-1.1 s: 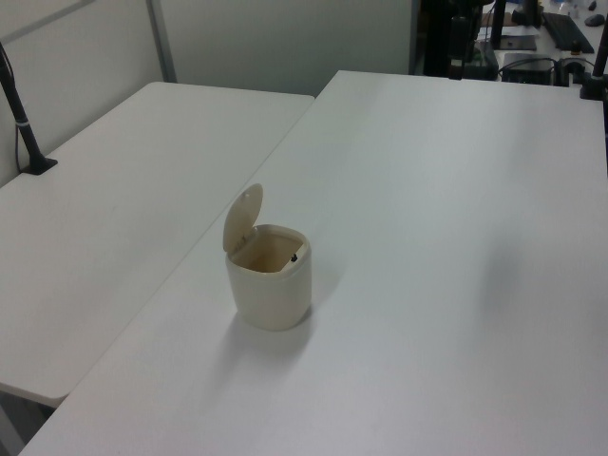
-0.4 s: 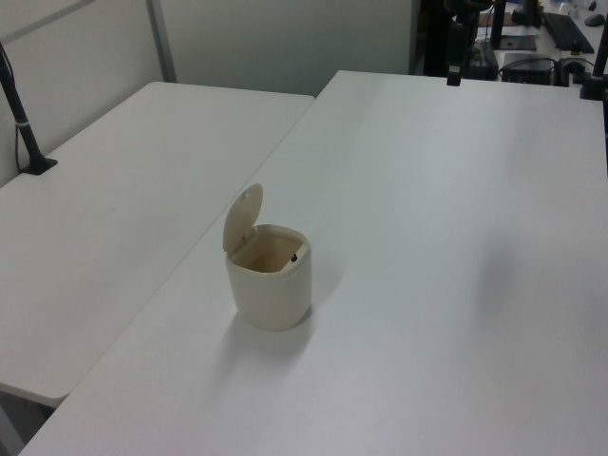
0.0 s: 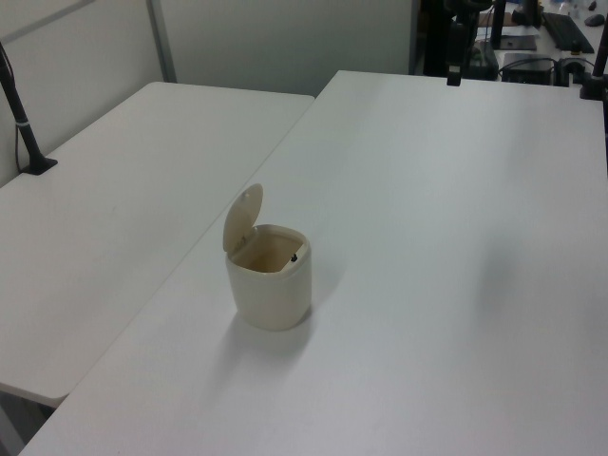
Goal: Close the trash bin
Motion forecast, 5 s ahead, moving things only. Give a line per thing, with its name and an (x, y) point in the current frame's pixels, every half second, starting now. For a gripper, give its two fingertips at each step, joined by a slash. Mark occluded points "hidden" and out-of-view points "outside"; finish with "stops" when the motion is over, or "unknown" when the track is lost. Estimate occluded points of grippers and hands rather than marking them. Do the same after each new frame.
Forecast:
cream trash bin lid: (242, 219) (242, 219) (242, 219) (242, 219) (242, 219) (242, 219) (242, 219) (242, 219) (246, 220) (253, 224) (264, 242)
gripper: (462, 70)/(453, 86) (451, 76)/(447, 93) (399, 105)/(398, 107) (333, 136)/(333, 137) (270, 135)/(270, 135) (238, 167)/(238, 166) (234, 184)/(234, 184) (233, 188)/(233, 187) (242, 195)/(241, 195) (253, 205)/(252, 205) (272, 233)/(272, 233)

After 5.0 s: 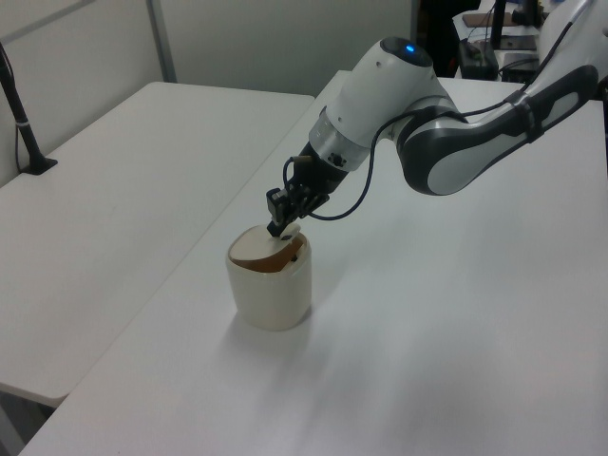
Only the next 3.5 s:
gripper: (271, 232)/(271, 232) (285, 250)/(285, 250) (287, 251)/(286, 251) (307, 220)/(307, 220) (383, 139)/(365, 145) (454, 71)/(431, 85) (463, 52)/(448, 67) (461, 50)/(448, 65)

